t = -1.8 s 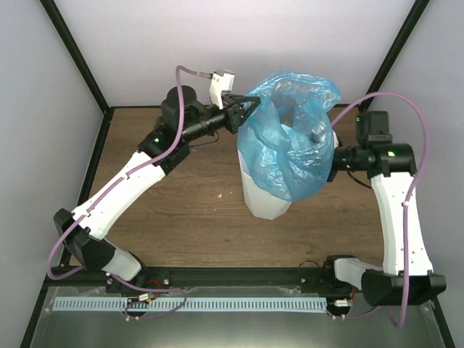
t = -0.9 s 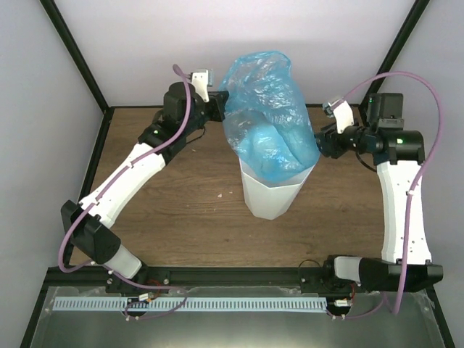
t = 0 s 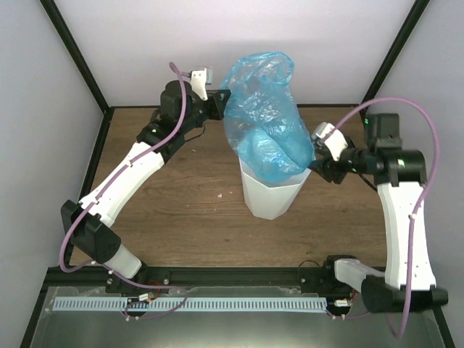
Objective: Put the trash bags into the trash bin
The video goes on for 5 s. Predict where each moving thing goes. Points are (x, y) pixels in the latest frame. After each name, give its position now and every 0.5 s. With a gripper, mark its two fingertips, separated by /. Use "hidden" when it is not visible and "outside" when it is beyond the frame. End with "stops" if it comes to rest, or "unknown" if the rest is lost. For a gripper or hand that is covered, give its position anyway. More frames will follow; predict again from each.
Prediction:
blue plastic trash bag: (266, 120) (265, 123) (280, 137) (294, 148) (281, 127) (280, 127) (278, 127) (276, 131) (277, 138) (277, 145) (275, 150)
robot's left gripper: (229, 92)/(229, 92) (239, 99)/(239, 99) (254, 112)/(254, 112) (287, 118)/(287, 118) (254, 97)/(254, 97) (250, 96)/(251, 96) (249, 94)/(249, 94) (248, 98)/(248, 98) (255, 121)/(255, 121) (254, 124)/(255, 124) (256, 135)/(256, 135)
robot's right gripper: (307, 165)/(317, 151) (273, 169)/(279, 157) (297, 173)/(310, 157) (346, 127)/(370, 119) (329, 156)/(349, 140) (312, 184)/(323, 165) (295, 176)/(298, 166) (278, 154)/(283, 148) (286, 174)/(298, 155) (294, 170)/(308, 143) (282, 161)/(295, 135)

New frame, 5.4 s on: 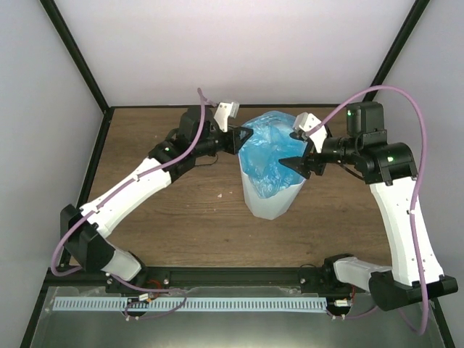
blue plastic trash bag: (273, 152) (275, 152) (277, 152) (278, 152) (279, 151) (280, 151) (281, 151) (281, 156) (281, 164) stops
robot's left gripper: (252, 132)/(253, 132) (249, 133)/(250, 133) (226, 122)/(246, 129) (247, 155)/(259, 179) (261, 180)/(267, 204) (271, 196)/(273, 201) (263, 199)/(263, 200) (251, 205)/(251, 205) (250, 200)/(257, 220) (242, 167)/(259, 193) (216, 139)/(238, 152)
robot's right gripper: (280, 161)/(291, 136) (279, 153)/(283, 141) (290, 161)/(290, 161) (296, 166)/(296, 166) (299, 168)/(299, 168) (301, 168)/(302, 168) (303, 189)/(303, 189) (300, 198)/(300, 198) (297, 212)/(304, 192) (305, 178)/(318, 159) (312, 140)/(333, 126)

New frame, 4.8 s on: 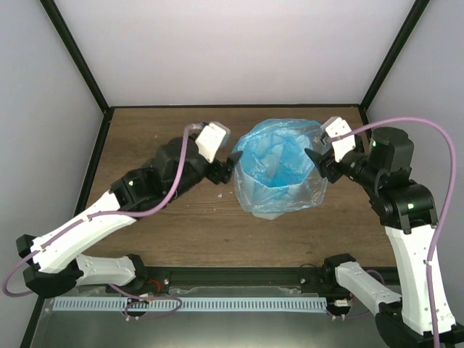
blue plastic trash bag: (281, 166) (281, 166) (281, 166) (279, 159) (278, 158) (277, 162) (278, 165) (281, 166) (280, 166) (275, 150) (271, 147)
white trash bin: (275, 170) (275, 170) (275, 170) (275, 170) (275, 170) (275, 170) (275, 170) (275, 170) (275, 170) (275, 157) (272, 153)
robot's left gripper: (219, 138)/(243, 154) (220, 136)/(240, 150) (234, 133)/(248, 144) (235, 118)/(239, 120) (244, 119)/(246, 120) (244, 131)/(245, 131) (226, 141)/(228, 141) (214, 149)/(223, 147) (230, 150)/(235, 148) (244, 172)/(244, 172) (234, 187)/(236, 187)
robot's right gripper: (306, 150)/(324, 135) (316, 135)/(338, 123) (316, 136)/(331, 126) (317, 125)/(319, 124) (312, 127)/(313, 127) (307, 142)/(308, 142) (313, 151)/(315, 151) (331, 160)/(340, 158) (319, 172)/(329, 165) (297, 184)/(305, 175) (297, 182)/(305, 175)

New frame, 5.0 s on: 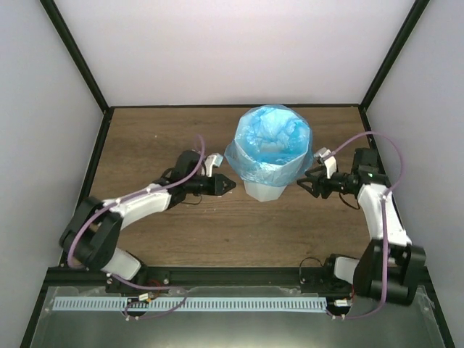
blue plastic trash bag: (271, 146) (271, 146) (272, 147) (273, 148) (273, 148) (273, 148) (273, 147) (273, 148) (262, 156) (254, 161) (253, 165)
white trash bin: (272, 152) (272, 152) (272, 152) (272, 152) (272, 152) (272, 152) (272, 152) (272, 152) (260, 159) (254, 166) (254, 169)
robot's left gripper: (232, 185)/(236, 185) (234, 172)/(238, 177) (248, 169)/(249, 171) (242, 188)/(245, 190) (261, 186)/(266, 195) (278, 186)/(285, 201) (265, 199)/(273, 212) (213, 146)/(224, 147) (205, 154)/(217, 150) (196, 144)/(205, 138) (221, 152)/(227, 149)
robot's right gripper: (298, 182)/(306, 174) (307, 163)/(318, 148) (307, 152)/(318, 141) (311, 147)/(323, 140) (309, 161)/(318, 152) (308, 165)/(317, 157) (320, 139)/(330, 135) (314, 116)/(323, 115) (292, 153)/(301, 148) (314, 155)/(323, 152) (295, 161)/(301, 159)

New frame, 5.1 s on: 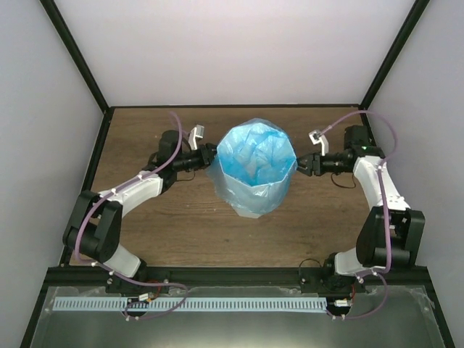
blue plastic trash bag: (253, 166) (253, 165) (254, 166) (254, 166) (255, 166) (257, 165) (259, 164) (259, 164) (254, 168) (244, 179) (239, 186)
white trash bin: (254, 169) (254, 169) (254, 169) (254, 169) (254, 169) (257, 168) (260, 166) (260, 166) (257, 170) (246, 181) (240, 186)
robot's left gripper: (223, 154)/(228, 151) (222, 169)/(227, 166) (194, 173)/(205, 167) (204, 152)/(212, 157) (222, 181)/(231, 191) (228, 189)/(231, 192) (220, 197)/(231, 206) (236, 150)/(251, 162) (241, 125)/(257, 132) (239, 145)/(252, 151) (236, 161)/(247, 169)
robot's right gripper: (291, 164)/(296, 162) (289, 179)/(296, 179) (304, 173)/(312, 174) (311, 143)/(321, 140) (310, 148)/(319, 145) (309, 150)/(319, 147) (308, 153)/(318, 150) (309, 135)/(318, 134) (284, 145)/(291, 143) (268, 165)/(275, 160) (270, 175)/(279, 169)

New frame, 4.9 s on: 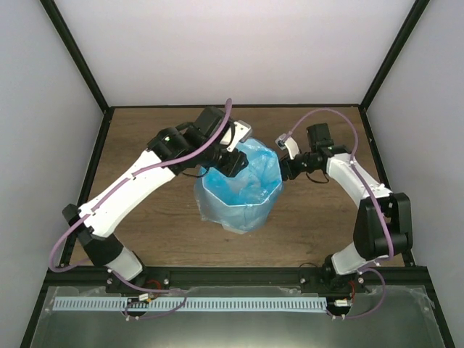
blue plastic trash bag: (239, 186) (239, 186) (239, 185) (243, 184) (249, 185) stops
robot's left gripper: (236, 157)/(247, 164) (240, 171)/(250, 180) (242, 192)/(250, 200) (244, 210)/(250, 218) (244, 222)/(250, 229) stops
robot's right gripper: (267, 172)/(275, 165) (281, 185)/(291, 178) (283, 181)/(293, 174) (283, 181)/(294, 174) (283, 181)/(294, 174) (286, 169)/(298, 161) (291, 141)/(306, 130) (282, 163)/(293, 151) stops

